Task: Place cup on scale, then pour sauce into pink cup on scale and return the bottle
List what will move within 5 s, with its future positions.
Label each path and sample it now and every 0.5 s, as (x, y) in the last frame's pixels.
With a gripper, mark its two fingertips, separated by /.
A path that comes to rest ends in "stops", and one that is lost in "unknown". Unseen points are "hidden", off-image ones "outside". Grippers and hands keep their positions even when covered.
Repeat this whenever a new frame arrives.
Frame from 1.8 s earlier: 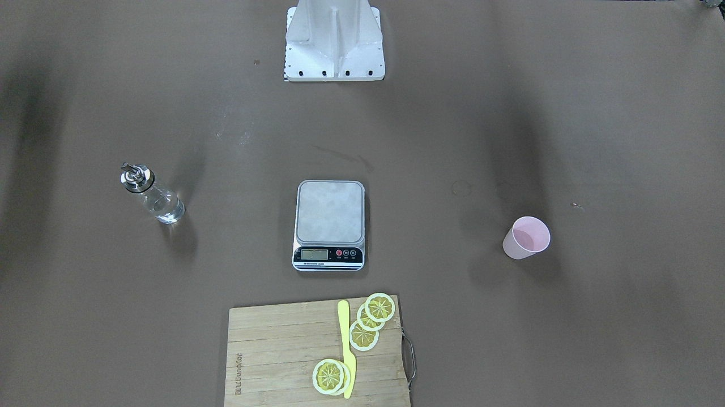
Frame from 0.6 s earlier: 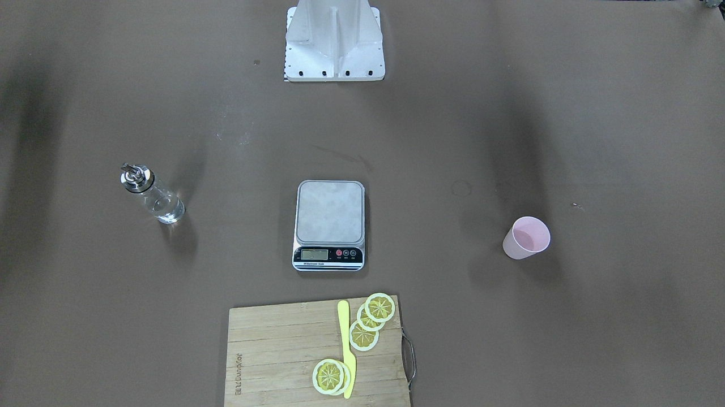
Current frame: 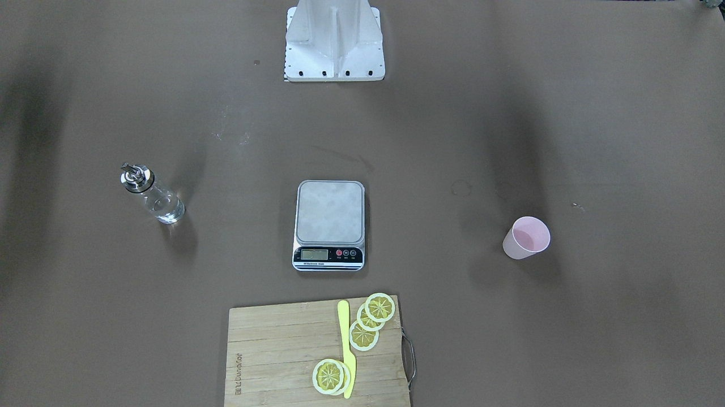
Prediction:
pink plastic cup: (526, 237) (526, 237) (526, 237) (526, 237) (526, 237) (526, 237) (524, 235) (519, 230) (451, 222) (383, 214) (339, 211)
robot's left gripper: outside outside outside (712, 178)/(652, 174) (599, 226)/(553, 228) (578, 240)/(537, 243) (561, 242)/(531, 243) (542, 230)/(541, 230) (504, 215)/(503, 215) (402, 203)/(401, 204) (351, 208)/(351, 208)

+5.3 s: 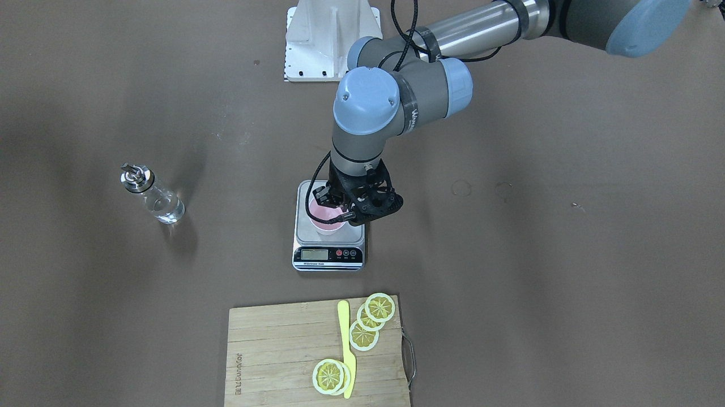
robot's left gripper: (346, 207)/(345, 207) (355, 201)/(339, 205) (393, 185)/(351, 194) (421, 183)/(379, 192) (426, 184)/(385, 193) (430, 186)/(389, 195) (436, 188)/(396, 197) (438, 190)/(398, 199) (441, 192)/(401, 202) stops
robot's right gripper: outside outside (19, 165)/outside (61, 119)/outside (80, 110)/(23, 127) (118, 121)/(67, 136) (138, 138)/(92, 152) (152, 157)/(111, 171) (160, 163)/(119, 177) (172, 168)/(129, 184) (179, 176)/(138, 193)

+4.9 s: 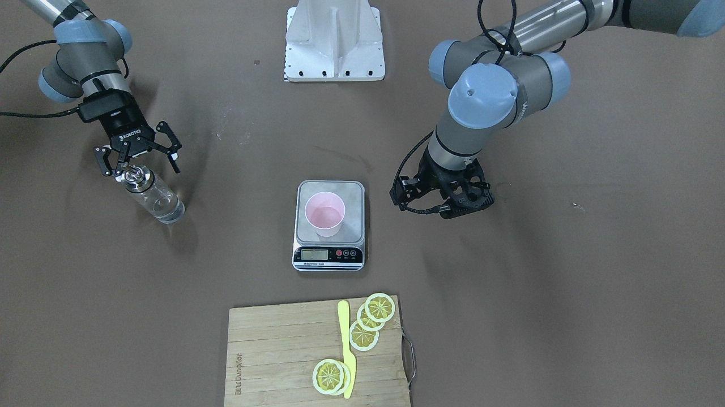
clear glass bottle with metal spout: (155, 196) (155, 196) (155, 196) (157, 196) (160, 196) (163, 197) (166, 197) (171, 200) (184, 208) (196, 210) (207, 210)
robot's left gripper: (441, 197)/(403, 206) (442, 197)/(403, 207) (442, 197)/(403, 207) (443, 199)/(404, 209) (443, 200)/(405, 209) (443, 200)/(404, 209) (446, 202)/(407, 211) (468, 213)/(427, 221) (532, 226)/(489, 231) (593, 230)/(548, 232) (605, 230)/(560, 232)
robot's right gripper: (177, 174)/(136, 191) (178, 179)/(136, 196) (174, 183)/(133, 199) (177, 187)/(138, 202) (172, 192)/(141, 204) (179, 194)/(149, 207) (182, 198)/(150, 211) (187, 200)/(152, 211) (194, 211)/(159, 219) (227, 209)/(198, 213) (240, 205)/(218, 205)

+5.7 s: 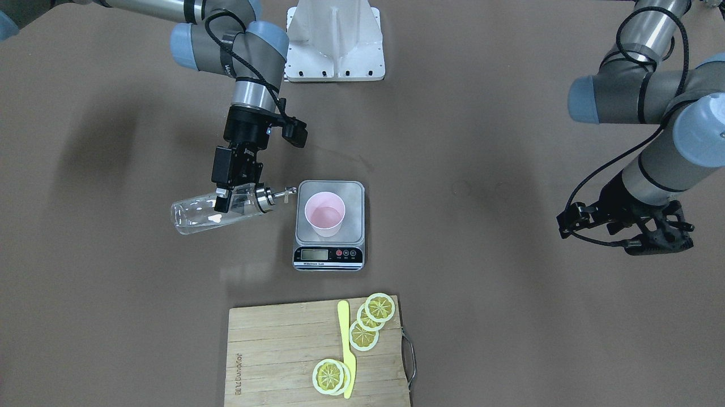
clear glass bottle with metal spout: (224, 209) (229, 211) (234, 214) (237, 213) (236, 209) (236, 205) (199, 203) (162, 202) (152, 215) (143, 227) (134, 240)
robot's right gripper: (236, 215)/(221, 214) (241, 223)/(233, 222) (239, 222)/(239, 222) (242, 221)/(243, 221) (250, 223)/(238, 222) (252, 210)/(225, 213) (213, 195)/(176, 200) (182, 205)/(145, 213) (173, 222)/(138, 230) (157, 240)/(121, 246) (151, 246)/(116, 251)

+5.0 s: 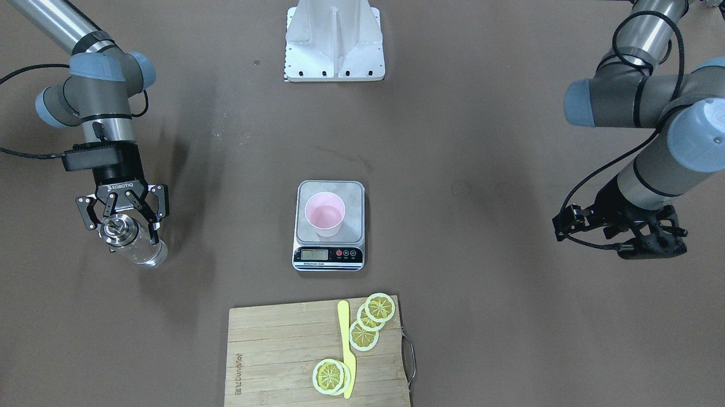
robot's left gripper: (604, 236)/(559, 237) (604, 237)/(558, 237) (604, 237)/(558, 238) (603, 237)/(558, 238) (604, 237)/(559, 238) (603, 237)/(559, 239) (602, 237)/(558, 238) (601, 240)/(557, 239) (619, 242)/(574, 241) (699, 250)/(651, 256) outside
robot's right gripper: (151, 246)/(116, 251) (150, 248)/(115, 253) (151, 250)/(116, 255) (153, 249)/(115, 255) (160, 240)/(110, 249) (140, 210)/(90, 220) (117, 166)/(66, 179) (48, 169)/outside outside outside outside

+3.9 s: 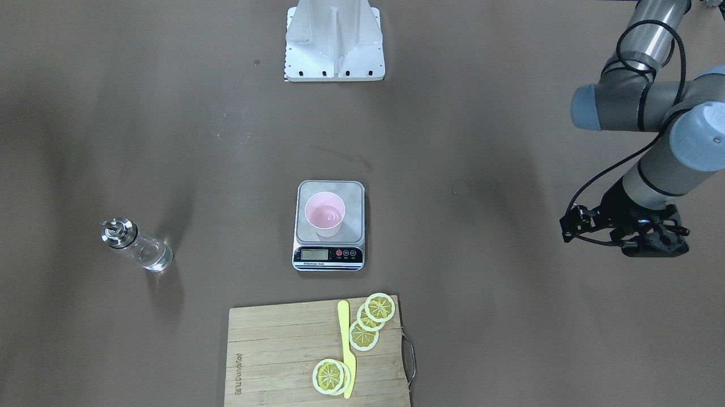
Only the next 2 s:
robot's left gripper: (610, 240)/(566, 239) (681, 251)/(633, 256) outside outside outside

